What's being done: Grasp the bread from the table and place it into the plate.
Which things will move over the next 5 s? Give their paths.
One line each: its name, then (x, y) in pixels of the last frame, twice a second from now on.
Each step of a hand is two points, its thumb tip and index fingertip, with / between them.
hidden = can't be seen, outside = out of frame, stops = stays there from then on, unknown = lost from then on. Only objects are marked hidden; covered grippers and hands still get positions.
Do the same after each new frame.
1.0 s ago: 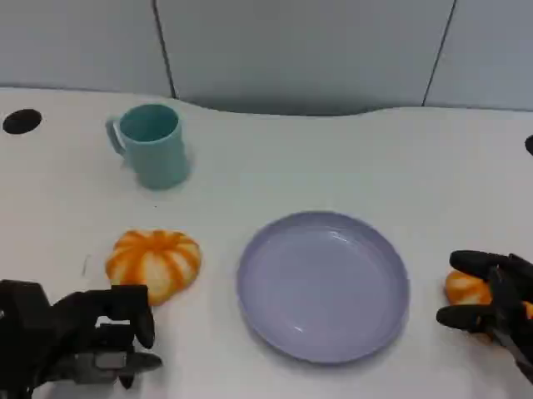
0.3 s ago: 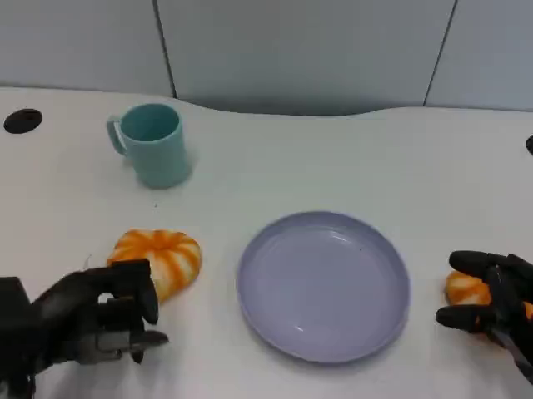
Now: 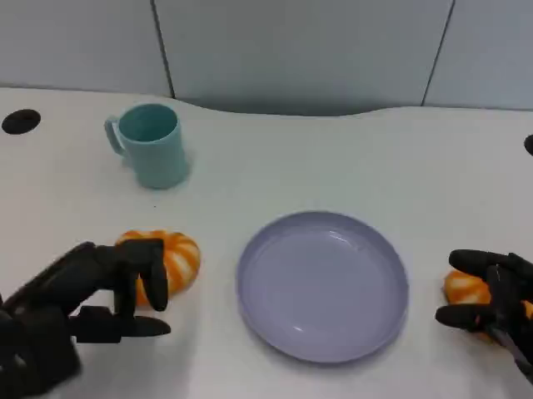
orange striped ring bread: (153, 267) (153, 267) (153, 267) (152, 260) (147, 246) (143, 243) (142, 245) (141, 248) (182, 244) (251, 236) (294, 236)
left robot hand: (170, 329)/(160, 310) (162, 333)/(207, 278) (154, 316)/(202, 239) (145, 290)/(192, 231) (148, 273)/(186, 225) (148, 272)/(182, 224) (156, 278)/(180, 227) (164, 284)/(179, 231) (203, 283)/(222, 231) (263, 277)/(296, 229) (295, 276)/(341, 236)
right robot hand: (436, 314)/(449, 258) (433, 313)/(446, 256) (431, 313)/(444, 256) (430, 313)/(443, 256) (430, 314)/(444, 258) (431, 315)/(445, 257) (431, 313)/(444, 255) (431, 310)/(444, 252) (429, 309)/(443, 251) stops

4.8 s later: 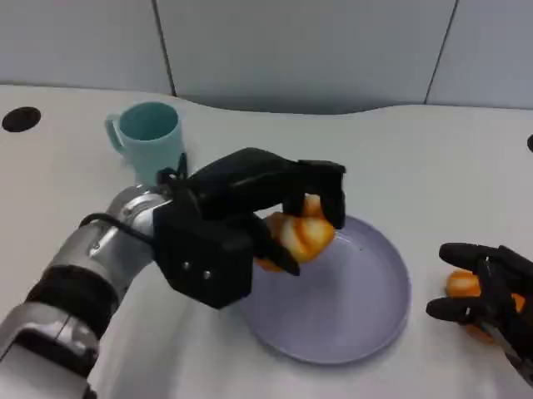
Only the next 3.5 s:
orange striped ring bread: (292, 232) (296, 241) (301, 272) (303, 309) stops
left robot hand: (298, 273)/(340, 228) (291, 281)/(344, 247) (288, 299)/(357, 265) (286, 300)/(372, 244) (248, 265)/(329, 183) (165, 283)/(228, 201) (124, 341)/(158, 294) (128, 364)/(139, 340)

